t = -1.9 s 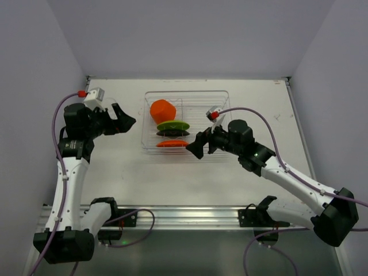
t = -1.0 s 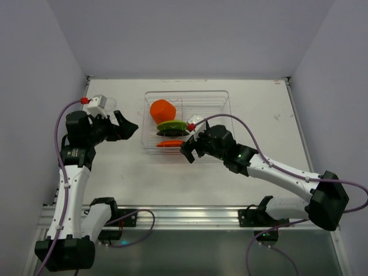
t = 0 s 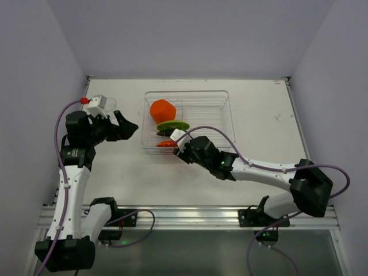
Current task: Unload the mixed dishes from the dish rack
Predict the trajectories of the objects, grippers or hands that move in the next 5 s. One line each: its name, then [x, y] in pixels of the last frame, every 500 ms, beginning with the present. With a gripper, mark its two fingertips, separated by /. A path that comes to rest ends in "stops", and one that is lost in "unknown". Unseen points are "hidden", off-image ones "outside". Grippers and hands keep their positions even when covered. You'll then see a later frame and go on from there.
robot's right gripper: [179, 150]/[184, 143] [178, 148]/[183, 141] [177, 146]/[181, 139] [175, 145]/[178, 139] [175, 142]/[176, 139] [173, 142]/[175, 138] [172, 143]/[173, 140] [171, 143]/[172, 141] [170, 145]/[171, 143] [173, 142]/[174, 140] [173, 141]/[173, 140]

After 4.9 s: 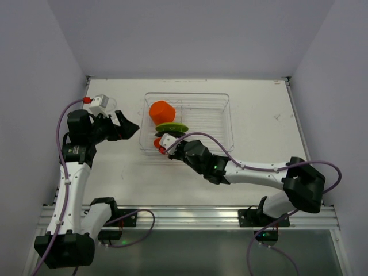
robot's right gripper: [173, 141]/[174, 139] [171, 146]/[174, 140] [169, 138]/[172, 131] [169, 145]/[171, 139] [171, 143]/[173, 136] [172, 142]/[172, 140] [172, 140]/[172, 139] [173, 140]/[179, 126] [172, 143]/[178, 127] [172, 140]/[175, 132] [172, 137]/[174, 133]

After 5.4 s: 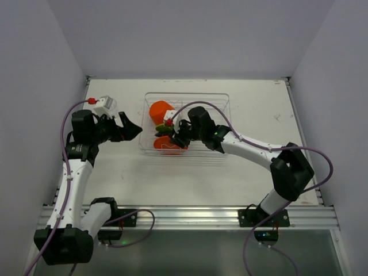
orange plate: [170, 145] [168, 144] [168, 141] [174, 126] [187, 108] [218, 98] [246, 104] [251, 113] [252, 115] [253, 116] [253, 118]
robot's left gripper: [125, 129]/[141, 128] [125, 129]/[141, 128] [126, 129]/[141, 128] [126, 129]/[142, 128] [127, 129]/[143, 129] [131, 129]/[147, 129] [132, 129]/[148, 129] stops
robot's right gripper: [170, 141]/[172, 135] [172, 136]/[172, 136] [175, 131]/[175, 131] [183, 116]/[184, 116] [199, 100]/[200, 100] [233, 96]/[233, 97] [259, 110]/[260, 111] [262, 121]/[263, 121] [263, 123]/[263, 124] [266, 121]/[266, 122] [265, 124]/[265, 125]

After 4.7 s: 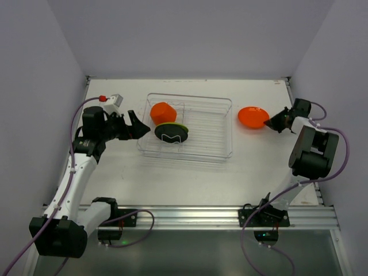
robot's left gripper: [134, 128]/[149, 128] [133, 127]/[149, 127] [133, 127]/[149, 127] [133, 127]/[149, 127] [133, 127]/[149, 127] [133, 126]/[149, 126] [133, 124]/[149, 124] [132, 122]/[148, 123] stops
robot's right gripper: [265, 123]/[266, 123] [264, 122]/[265, 125] [261, 122]/[265, 130] [261, 114]/[272, 128] [240, 112]/[253, 118] [216, 117]/[228, 114] [209, 122]/[219, 116] [208, 122]/[218, 117] [196, 131]/[204, 124] [184, 135]/[194, 127] [179, 139]/[190, 131]

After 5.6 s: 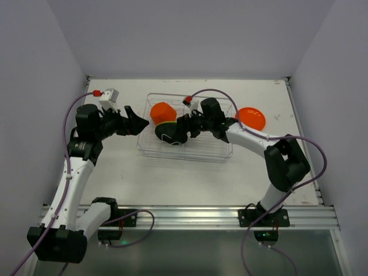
black plate: [171, 134] [171, 134] [171, 134] [171, 134] [171, 134] [171, 134] [170, 133] [167, 131] [169, 125] [187, 106] [215, 91]
robot's right gripper: [172, 138]/[183, 130] [168, 135]/[178, 126] [172, 135]/[180, 127] [174, 132]/[181, 125] [176, 127]/[181, 123] [176, 128]/[180, 124] [178, 127]/[179, 126] [179, 126]/[180, 126] [182, 120]/[183, 120] [192, 110]/[192, 110] [229, 92]/[230, 92]

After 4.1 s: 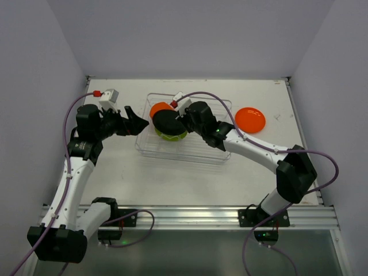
black plate: [170, 122] [194, 99] [225, 92] [248, 100] [254, 110] [253, 114] [254, 114] [254, 115] [253, 117] [252, 119] [251, 119]
robot's right gripper: [183, 118]/[184, 118] [201, 103]/[201, 103] [235, 96]/[236, 96] [261, 113]/[261, 113] [262, 121]/[262, 121] [260, 125]/[260, 125] [261, 125]/[261, 126] [261, 124]/[261, 126] [260, 125]/[261, 127] [258, 124]/[260, 128] [256, 126]/[260, 134]

